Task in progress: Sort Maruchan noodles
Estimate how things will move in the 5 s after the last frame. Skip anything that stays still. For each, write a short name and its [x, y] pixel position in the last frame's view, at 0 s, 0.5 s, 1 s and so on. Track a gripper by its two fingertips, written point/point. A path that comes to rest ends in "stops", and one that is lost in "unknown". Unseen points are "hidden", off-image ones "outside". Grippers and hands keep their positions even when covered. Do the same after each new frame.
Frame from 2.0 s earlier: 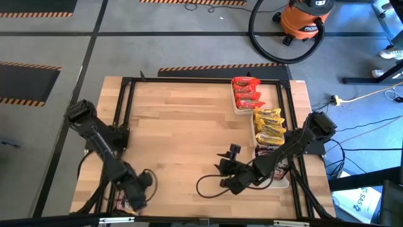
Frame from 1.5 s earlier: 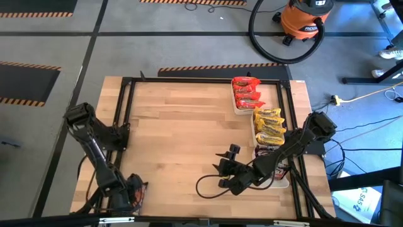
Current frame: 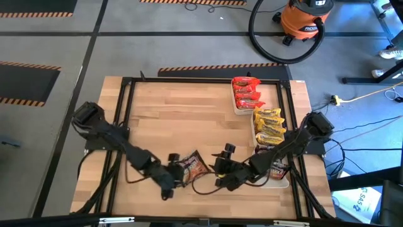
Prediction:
robot's left gripper: [185, 175]/[184, 182] [176, 169]/[177, 176] [180, 153]/[182, 159] [184, 173]/[184, 180] [186, 173]/[186, 180] [187, 169]/[188, 176] stops
robot's right gripper: [209, 164]/[212, 156] [205, 165]/[207, 157] [212, 176]/[213, 167] [202, 152]/[204, 144] [197, 158]/[200, 149] [198, 163]/[201, 155] [197, 167]/[200, 160] [196, 168]/[198, 160] [194, 158]/[197, 151] [196, 165]/[199, 158] [196, 169]/[198, 163]

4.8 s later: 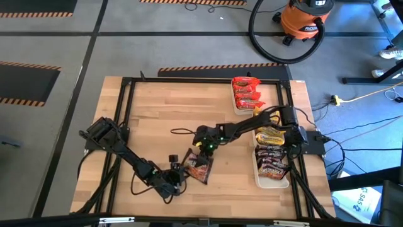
dark brown noodle packet: [198, 166] [196, 167] [202, 168] [212, 170] [239, 175] [266, 171] [268, 171] [270, 172] [270, 174] stops
robot's left gripper: [189, 169]/[190, 175] [189, 170]/[189, 176] [186, 176]/[186, 182] [183, 180]/[182, 187] [183, 180]/[182, 187] [185, 177]/[184, 184] stops
robot's right gripper: [197, 169]/[200, 162] [195, 167]/[196, 164] [198, 166]/[198, 164] [215, 169]/[215, 166] [246, 175]/[246, 174] [271, 172]/[272, 170] [277, 171]/[277, 169] [280, 168]/[281, 166] [282, 171]/[284, 166] [276, 175]/[282, 162] [275, 177]/[277, 168]

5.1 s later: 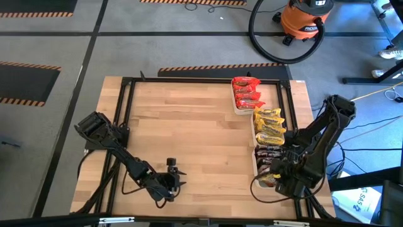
dark brown noodle packet: [269, 177] [270, 177] [269, 175] [249, 169] [229, 163] [208, 158] [191, 163] stops
white tray of dark noodle packets: [271, 166] [271, 166] [271, 166] [268, 167] [265, 168] stops
robot's right gripper: [276, 176]/[278, 170] [277, 174]/[277, 173] [275, 171]/[275, 171] [258, 167]/[258, 166] [235, 165]/[235, 165] [218, 159]/[218, 159] [206, 155]/[207, 149] [196, 173]/[195, 158] [189, 171]/[189, 158] [192, 162]/[193, 150] [192, 161]/[192, 157]

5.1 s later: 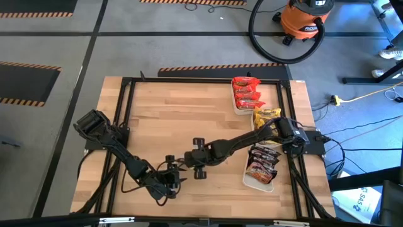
dark brown noodle packet: [191, 163] [211, 163] [231, 164] [254, 167] [260, 171] [262, 174] [263, 177] [264, 179] stops
robot's left gripper: [187, 171]/[187, 178] [185, 175]/[185, 182] [184, 176]/[184, 183] [184, 176]/[184, 184] [184, 177]/[184, 184] [184, 177]/[184, 184] [184, 177]/[184, 184] [184, 176]/[184, 184] [187, 172]/[188, 179] [189, 146]/[189, 148] [181, 127]/[181, 128]
robot's right gripper: [192, 161]/[192, 158] [200, 161]/[200, 159] [229, 163]/[229, 161] [262, 171]/[263, 169] [265, 178]/[265, 177] [261, 177]/[261, 176] [260, 179]/[260, 177] [262, 181]/[264, 175] [254, 173]/[257, 164] [224, 142]/[224, 133] [226, 123]/[226, 117]

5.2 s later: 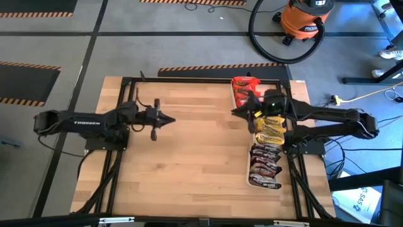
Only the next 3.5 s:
robot's left gripper: [176, 121]/[176, 121] [165, 113]/[165, 113] [161, 103]/[161, 103] [166, 120]/[166, 120] [159, 119]/[159, 119] stops
robot's right gripper: [231, 115]/[231, 114] [245, 112]/[245, 112] [250, 110]/[250, 110] [250, 114]/[250, 114] [254, 115]/[254, 115] stops

